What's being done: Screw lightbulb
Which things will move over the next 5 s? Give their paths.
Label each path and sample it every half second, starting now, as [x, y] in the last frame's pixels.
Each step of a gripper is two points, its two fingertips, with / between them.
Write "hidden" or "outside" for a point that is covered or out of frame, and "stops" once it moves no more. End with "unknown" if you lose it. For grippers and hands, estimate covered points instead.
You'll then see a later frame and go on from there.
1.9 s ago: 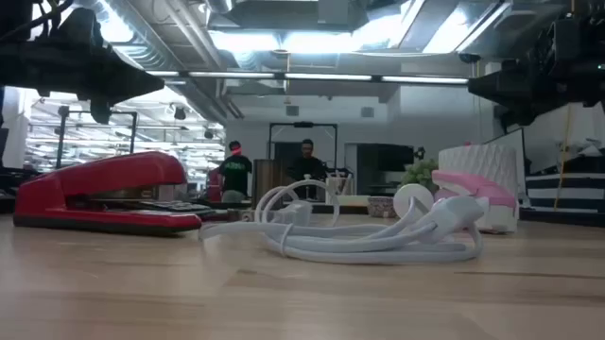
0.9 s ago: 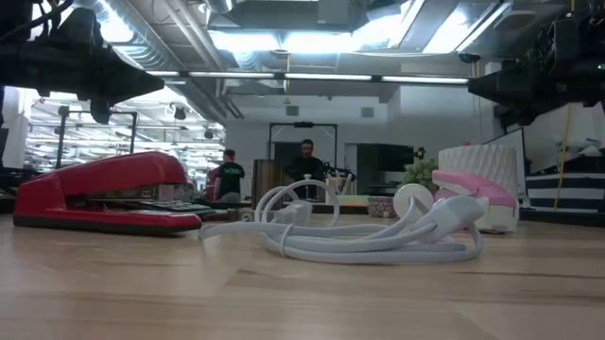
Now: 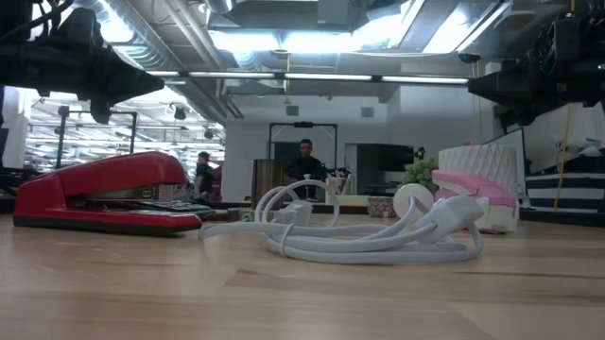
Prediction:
brass lamp socket with base: [268, 194] [268, 194] [268, 194] [268, 194] [268, 194] [270, 194] [274, 195] [300, 197] [337, 199] stops
robot's left gripper: [164, 84]/[164, 84] [164, 80]/[164, 80] [182, 46]/[182, 46] [253, 52]/[254, 44] [258, 106]/[258, 100] [275, 152]/[275, 155] [272, 166]/[271, 168] [315, 168]/[318, 168] [354, 149]/[358, 149] [377, 80]/[383, 76] [380, 74]/[386, 68]
robot's right gripper: [469, 86]/[469, 90] [469, 85]/[469, 88] [469, 83]/[469, 86] [469, 83]/[469, 85] [469, 83]/[469, 85] [469, 82]/[469, 85] [469, 83]/[469, 85] [470, 81]/[469, 84] [473, 75]/[471, 78] [477, 37]/[470, 49] [427, 54]/[425, 53]

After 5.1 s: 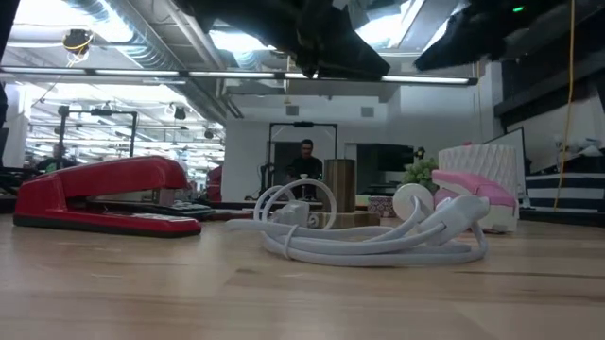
white light bulb: [415, 203] [415, 203] [416, 203] [418, 202] [412, 202] [382, 202] [365, 202] [361, 196] [343, 164] [341, 130] [375, 34]
pink and white stapler: [476, 202] [476, 202] [493, 207] [509, 212] [522, 215] stops
robot's left gripper: [380, 73]/[386, 67] [369, 93]/[372, 89] [365, 97]/[369, 93] [365, 98]/[369, 93] [365, 98]/[369, 93] [365, 98]/[369, 93] [361, 103]/[365, 97] [346, 58]/[349, 46] [318, 43]/[319, 27] [263, 87]/[263, 76] [257, 92]/[258, 80]
robot's right gripper: [414, 69]/[413, 66] [401, 153]/[395, 145] [415, 183]/[405, 176] [436, 202]/[422, 195] [431, 202]/[415, 197] [395, 218]/[382, 211] [389, 221]/[379, 217] [386, 218]/[377, 215] [366, 178]/[360, 177] [363, 141]/[359, 142] [390, 49]/[384, 60]

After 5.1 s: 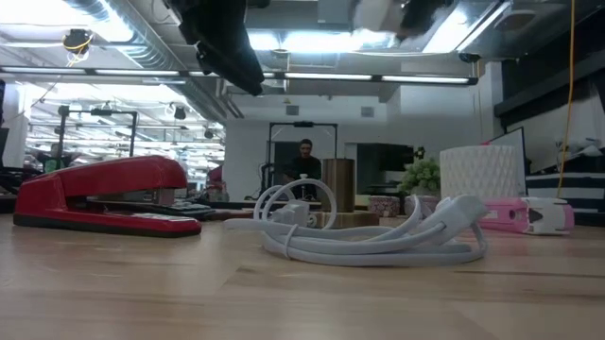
white light bulb: [383, 13] [389, 29] [396, 44] [397, 61] [375, 85] [358, 105] [357, 111] [345, 119] [340, 120] [344, 120] [347, 120]
robot's left gripper: [258, 92]/[259, 81] [262, 90]/[265, 79] [287, 75]/[295, 61] [314, 80]/[327, 69] [322, 105]/[337, 96] [321, 108]/[335, 99] [317, 112]/[331, 104] [301, 123]/[314, 119] [300, 121]/[314, 118] [312, 77]/[325, 70] [321, 56]/[334, 47]
robot's right gripper: [405, 23]/[399, 35] outside [427, 40]/[421, 59] [383, 81]/[382, 95] [345, 109]/[343, 122] [344, 119]/[342, 132] [344, 127]/[342, 139] [338, 134]/[337, 144] [326, 148]/[327, 155] [327, 150]/[327, 157] [334, 150]/[334, 157]

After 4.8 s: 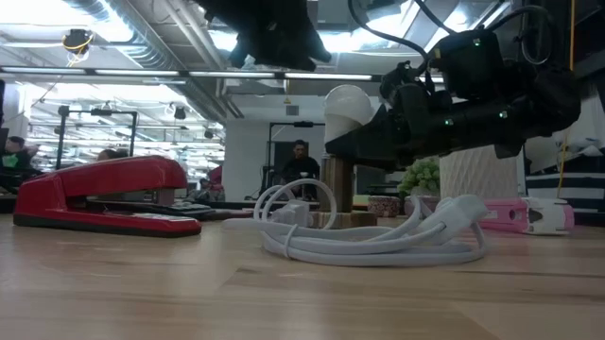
robot's left gripper: [316, 66]/[329, 58] [321, 58]/[334, 48] [321, 58]/[334, 49] [334, 42]/[345, 33] [345, 82]/[357, 74] [338, 95]/[350, 88] [336, 97]/[348, 90] [333, 102]/[345, 95] [331, 105]/[343, 99] [333, 100]/[345, 93] [337, 92]/[350, 85]
robot's right gripper: [331, 151]/[331, 158] [334, 150]/[334, 156] [334, 150]/[334, 156] [335, 152]/[335, 158] [335, 153]/[335, 159] [335, 154]/[335, 160] [335, 154]/[335, 160] [335, 152]/[335, 160] [337, 146]/[337, 157] [341, 148]/[340, 156] [342, 146]/[339, 155]

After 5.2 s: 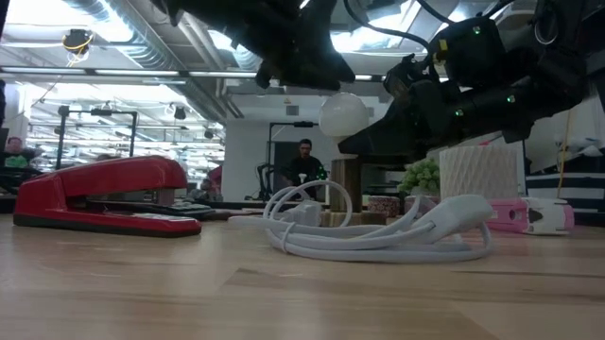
robot's left gripper: [340, 84]/[353, 77] [342, 65]/[352, 53] [334, 86]/[346, 73] [337, 98]/[349, 87] [338, 99]/[351, 89] [335, 101]/[348, 92] [333, 106]/[347, 97] [332, 105]/[346, 97] [331, 105]/[345, 97] [331, 105]/[345, 97] [335, 99]/[349, 90]

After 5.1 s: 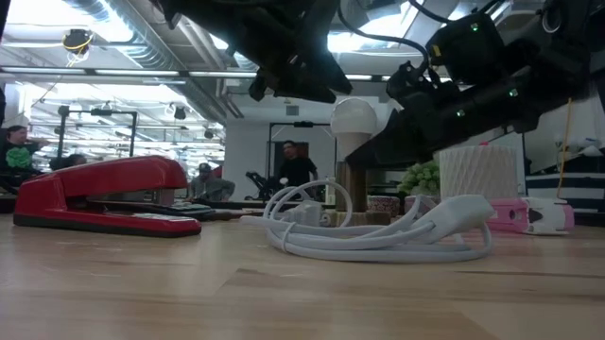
robot's left gripper: [335, 99]/[349, 90] [335, 99]/[349, 90] [335, 88]/[348, 80] [333, 80]/[345, 72] [330, 79]/[342, 70] [319, 93]/[331, 87] [317, 101]/[325, 97] [321, 99]/[321, 99] [322, 99]/[322, 99] [325, 97]/[326, 96] [333, 115]/[334, 115]
robot's right gripper: [349, 159]/[351, 164] [365, 161]/[365, 165] [394, 175]/[391, 181] [403, 176]/[399, 189] [406, 175]/[402, 188] [405, 159]/[404, 162] [391, 138]/[391, 139] [382, 88]/[382, 88] [379, 87]/[379, 87] [377, 95]/[377, 95] [377, 99]/[377, 99]

